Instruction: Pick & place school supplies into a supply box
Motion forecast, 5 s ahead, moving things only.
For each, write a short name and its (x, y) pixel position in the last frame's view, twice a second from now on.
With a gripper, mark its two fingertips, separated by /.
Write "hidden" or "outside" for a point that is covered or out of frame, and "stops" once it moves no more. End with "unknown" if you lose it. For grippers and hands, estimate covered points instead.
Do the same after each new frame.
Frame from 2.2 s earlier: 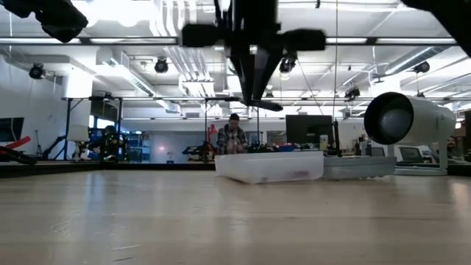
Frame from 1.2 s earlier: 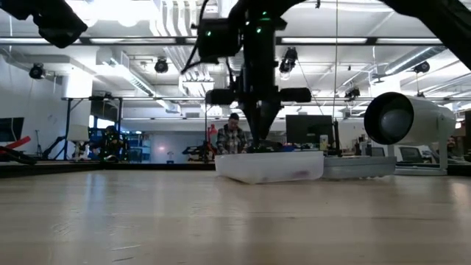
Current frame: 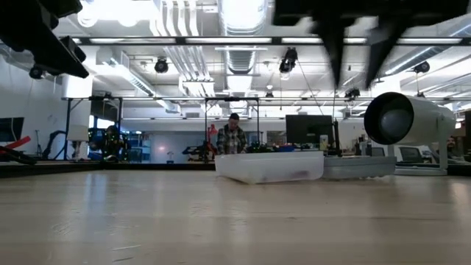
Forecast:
translucent plastic box with hinged lid: (302, 167) (302, 167) (302, 167) (302, 167) (302, 167) (298, 167) (282, 164) (265, 155) (256, 142) (242, 157) (241, 159)
robot's left gripper: (85, 74)/(75, 64) (94, 16)/outside outside (124, 85)/(122, 72) (165, 131)/(168, 123) (176, 167)/(181, 162) (196, 167)/(202, 162) (182, 173)/(187, 169) (186, 171)/(190, 167) (193, 166)/(197, 162) (176, 142)/(180, 138)
robot's right gripper: (334, 91)/(356, 91) (379, 98)/(408, 99) (359, 89)/(373, 94) (392, 128)/(404, 129) (398, 140)/(409, 140) (401, 174)/(410, 175) (363, 161)/(371, 163) (329, 132)/(334, 134) (292, 95)/(297, 98) (268, 125)/(272, 129) (237, 118)/(242, 121)

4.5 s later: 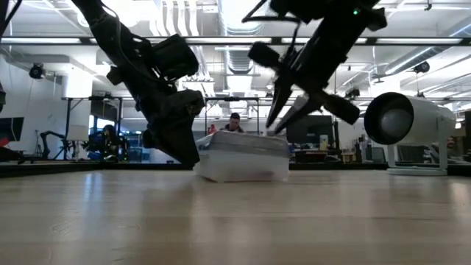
translucent plastic box with hinged lid: (242, 157) (241, 159) (246, 159) (253, 160) stops
robot's left gripper: (193, 166)/(197, 162) (176, 142)/(180, 138) (183, 161)/(188, 156) (204, 167)/(209, 163) (183, 157)/(187, 153) (169, 40)/(169, 28) (145, 8)/outside outside (151, 1)/outside outside (110, 102)/(103, 92)
robot's right gripper: (268, 125)/(272, 129) (237, 118)/(242, 121) (233, 141)/(238, 144) (237, 140)/(242, 142) (232, 113)/(237, 116) (231, 20)/(234, 23) outside outside/(275, 5) (349, 19)/(347, 24) (368, 48)/(366, 53) (368, 54)/(366, 59)

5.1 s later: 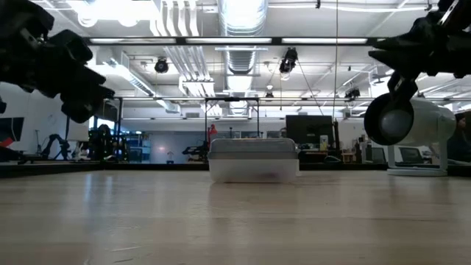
robot's left gripper: (111, 100)/(104, 89) (111, 69)/(103, 58) (112, 101)/(106, 90) (107, 131)/(101, 122) (101, 148)/(96, 141) stops
robot's right gripper: (370, 50)/(368, 55) (373, 42)/(370, 47) (383, 33)/(379, 39) (380, 35)/(377, 41) stops

